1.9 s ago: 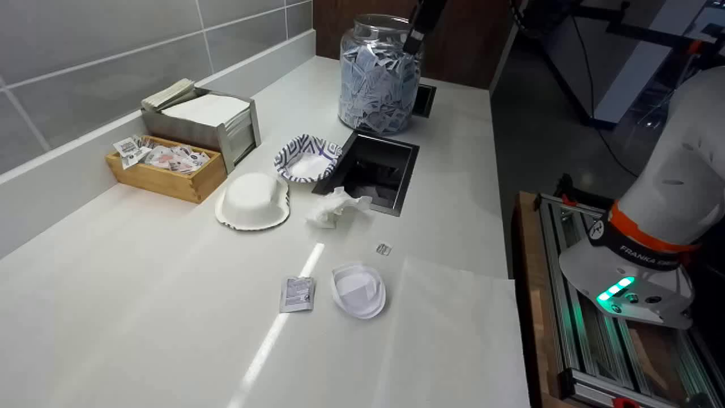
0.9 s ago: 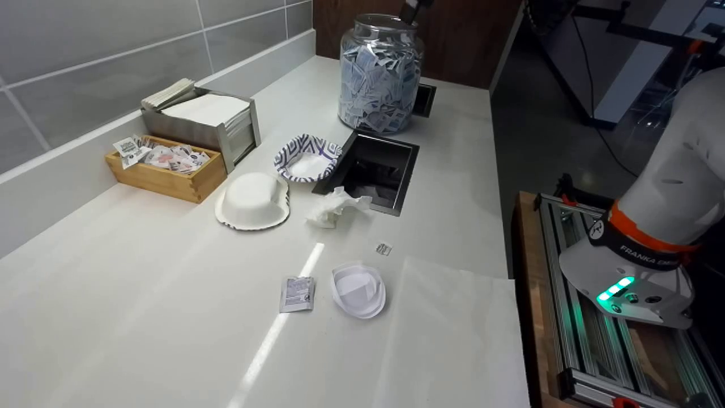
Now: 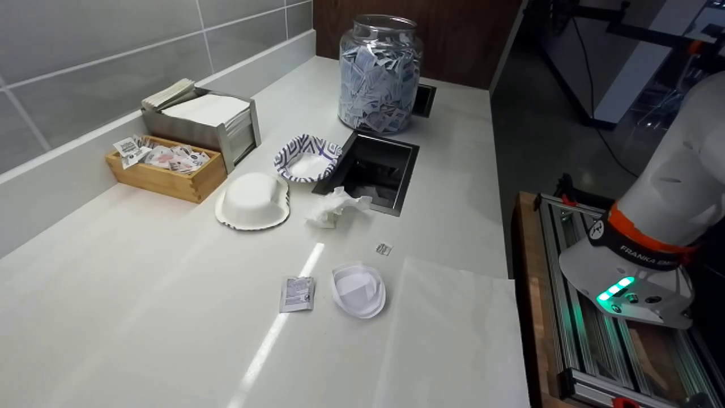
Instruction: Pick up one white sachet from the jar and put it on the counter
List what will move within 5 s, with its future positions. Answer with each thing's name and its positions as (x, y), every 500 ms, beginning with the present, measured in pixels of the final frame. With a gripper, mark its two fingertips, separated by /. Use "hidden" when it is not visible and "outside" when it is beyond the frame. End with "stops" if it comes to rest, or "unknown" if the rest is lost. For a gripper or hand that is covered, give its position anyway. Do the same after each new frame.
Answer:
gripper: outside outside outside outside outside outside outside (425, 3)/outside (421, 11)/(387, 5) (420, 20)/(386, 14) (417, 24)/(383, 19)

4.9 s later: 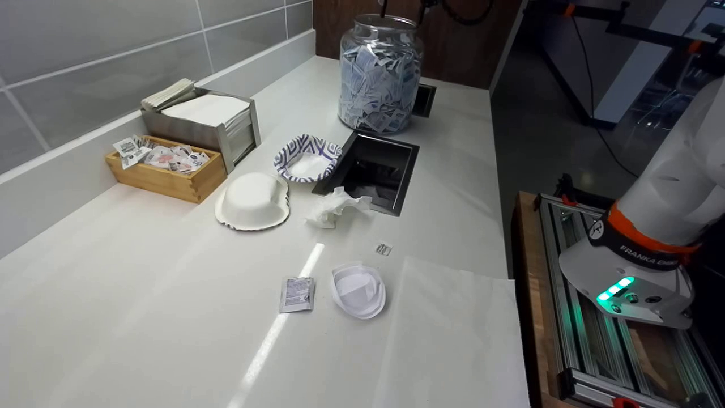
white sachet with blue print: (392, 49) (392, 49) (392, 49) (392, 49) (392, 49) (392, 47) (391, 37) (395, 23) (402, 10) (420, 5) (434, 24)
gripper: (418, 24)/(385, 19) (413, 25)/(380, 20) (409, 33)/(377, 28) (403, 39)/(382, 36) (395, 40)/(388, 39) (391, 39)/(390, 38) (392, 28)/(392, 28) (398, 13)/(397, 13) outside outside (444, 7)/(444, 7)

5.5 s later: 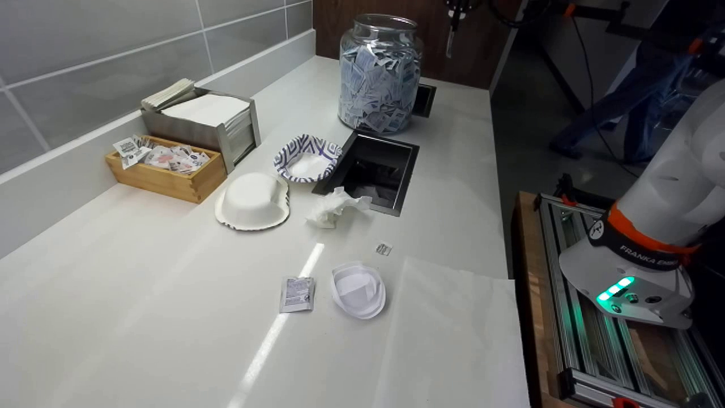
white sachet with blue print: (450, 44) (451, 56) (457, 80) (451, 97) (450, 107) (445, 116) (440, 125) (436, 134) stops
gripper: (454, 31)/(454, 31) (455, 43)/(455, 43) (461, 70)/(461, 70) (455, 88)/(454, 88) (453, 97)/(453, 97) (460, 100)/(447, 97) (471, 97)/(440, 91) (483, 82)/(450, 79) (492, 58)/(456, 56) (485, 37)/(448, 37) (472, 23)/(437, 28)

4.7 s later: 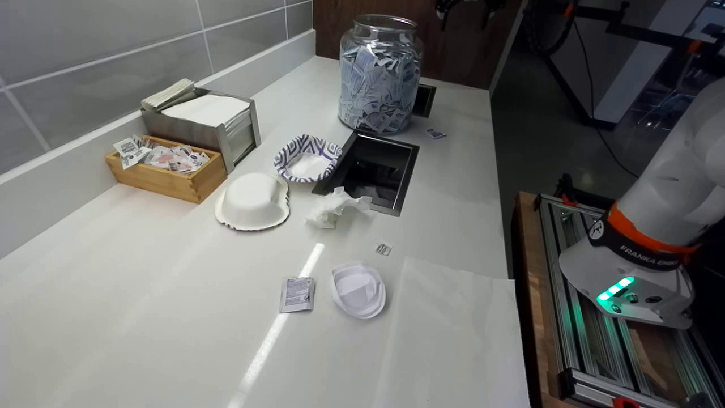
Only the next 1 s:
gripper: (480, 28)/(443, 30) (465, 21)/(432, 27) (448, 20)/(419, 30)

